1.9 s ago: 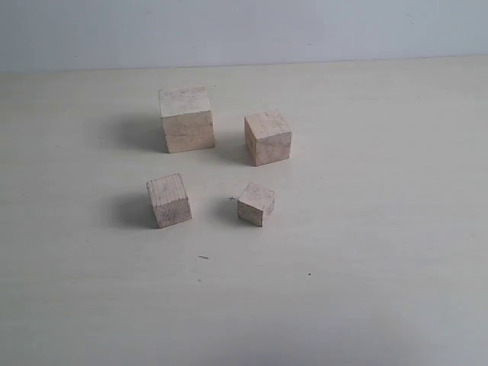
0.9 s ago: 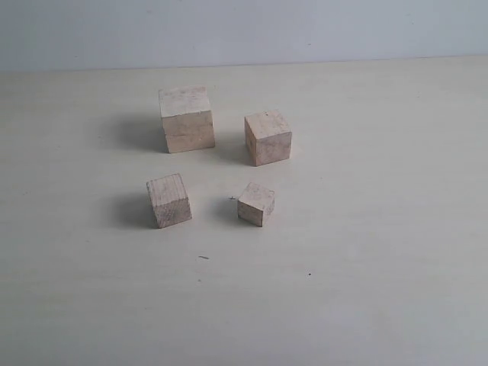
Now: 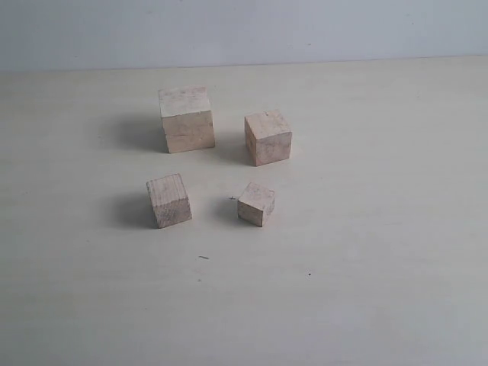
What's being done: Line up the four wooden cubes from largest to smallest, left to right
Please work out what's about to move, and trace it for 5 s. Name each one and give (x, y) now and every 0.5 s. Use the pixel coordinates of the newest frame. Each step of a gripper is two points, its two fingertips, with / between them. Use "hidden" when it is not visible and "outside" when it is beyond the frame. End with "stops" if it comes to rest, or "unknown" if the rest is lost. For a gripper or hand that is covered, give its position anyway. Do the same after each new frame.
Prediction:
robot's right gripper: outside outside (333, 58)/(334, 58) (260, 43)/(260, 43) (202, 98)/(202, 97) (115, 97)/(177, 78) (143, 91)/(209, 78) (147, 101)/(207, 88) (149, 108)/(207, 92) (144, 81)/(206, 67) (155, 105)/(214, 87)

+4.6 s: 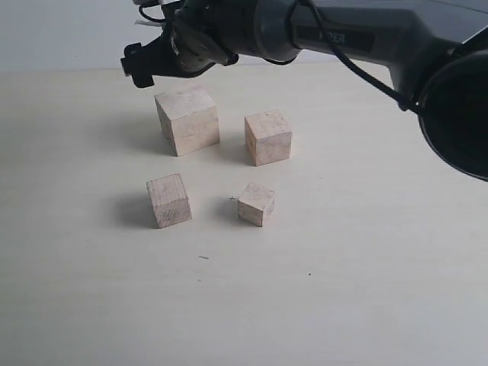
largest wooden cube: (188, 120) (188, 120) (188, 120) (140, 133) (92, 145) (95, 165) (131, 181) (150, 171) (143, 167) (152, 158) (149, 161)
second smallest wooden cube: (169, 200) (169, 200) (169, 200) (169, 200) (169, 200) (175, 200) (187, 199) (207, 196) stops
robot's right gripper: (144, 74)/(207, 59) (152, 103)/(212, 85) (157, 122)/(213, 103) (164, 111)/(210, 94) (93, 115)/(135, 83) (75, 178)/(95, 134) (128, 187)/(142, 145) (147, 176)/(160, 136) (145, 172)/(152, 132) (154, 165)/(163, 130) (152, 167)/(159, 131)

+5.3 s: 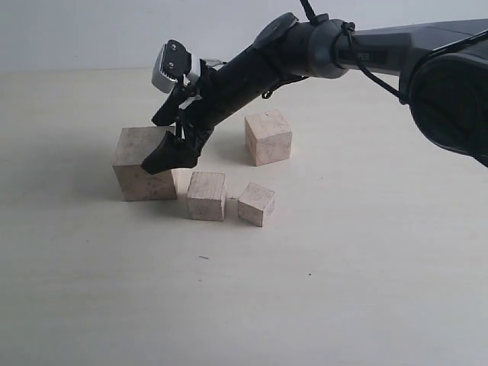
second largest wooden cube: (268, 137) (268, 137) (268, 137) (268, 137) (268, 137) (259, 142) (238, 155) (220, 160) (209, 155) (204, 157) (201, 162)
second smallest wooden cube: (207, 196) (207, 196) (207, 196) (207, 196) (207, 196) (206, 198) (206, 203) (204, 211) (201, 220) stops
robot's right gripper: (145, 168)/(156, 125) (133, 118)/(158, 82) (186, 40)/(187, 40) (259, 94)/(259, 94) (238, 121)/(291, 107) (237, 139)/(292, 125) (234, 155)/(262, 135) (229, 202)/(227, 166) (213, 174)/(214, 137) (207, 178)/(208, 141) (204, 183)/(203, 145)

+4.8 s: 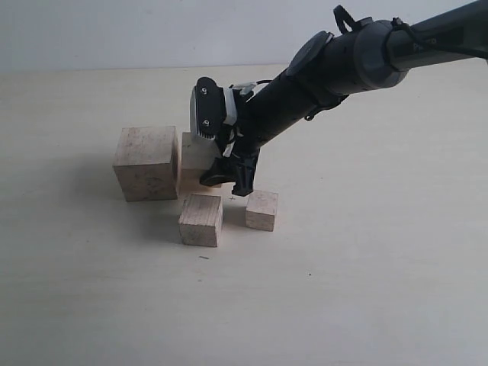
second smallest wooden cube: (201, 220) (201, 220) (201, 220) (201, 220) (201, 220) (201, 220) (201, 220) (201, 220) (201, 220) (206, 211) (259, 144)
robot's right gripper: (204, 182)/(204, 145) (203, 186)/(202, 148) (199, 184)/(198, 146) (199, 183)/(200, 143) (193, 164)/(197, 124) (192, 156)/(194, 132) (188, 223)/(189, 183) (188, 226)/(198, 185) (191, 233)/(200, 193) (194, 236)/(205, 205) (237, 155)/(245, 123)

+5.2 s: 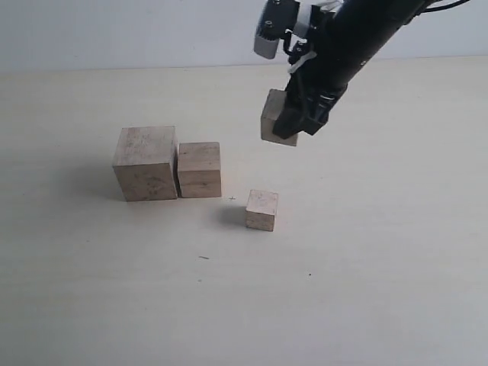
second smallest wooden cube: (280, 117) (265, 134) (247, 160) (240, 166) (238, 169) (237, 171) (237, 171) (236, 171) (233, 172) (229, 172) (229, 172)
robot's right gripper: (276, 135)/(284, 105) (263, 151)/(267, 122) (247, 177)/(249, 149) (237, 182)/(240, 156) (234, 183)/(238, 151) (270, 134)/(284, 124) (271, 166)/(272, 166) (265, 163)/(265, 163) (252, 180)/(252, 179) (260, 163)/(260, 163) (282, 192)/(284, 187)

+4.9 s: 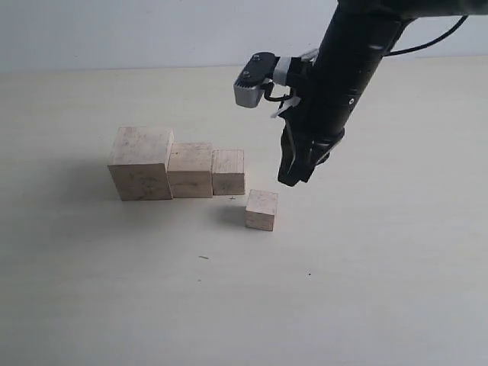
smallest wooden cube: (262, 210) (262, 210) (262, 210) (268, 195) (279, 172) (290, 148) (266, 167) (258, 173) (257, 170) (260, 174) (261, 175)
robot's right gripper: (285, 181)/(285, 181) (265, 206)/(278, 170) (262, 216)/(274, 180) (263, 227)/(275, 194) (284, 212)/(288, 187) (299, 161)/(294, 135) (279, 183)/(276, 160) (270, 184)/(266, 160) (265, 182)/(264, 158) (262, 184)/(262, 159) (261, 183)/(264, 150)

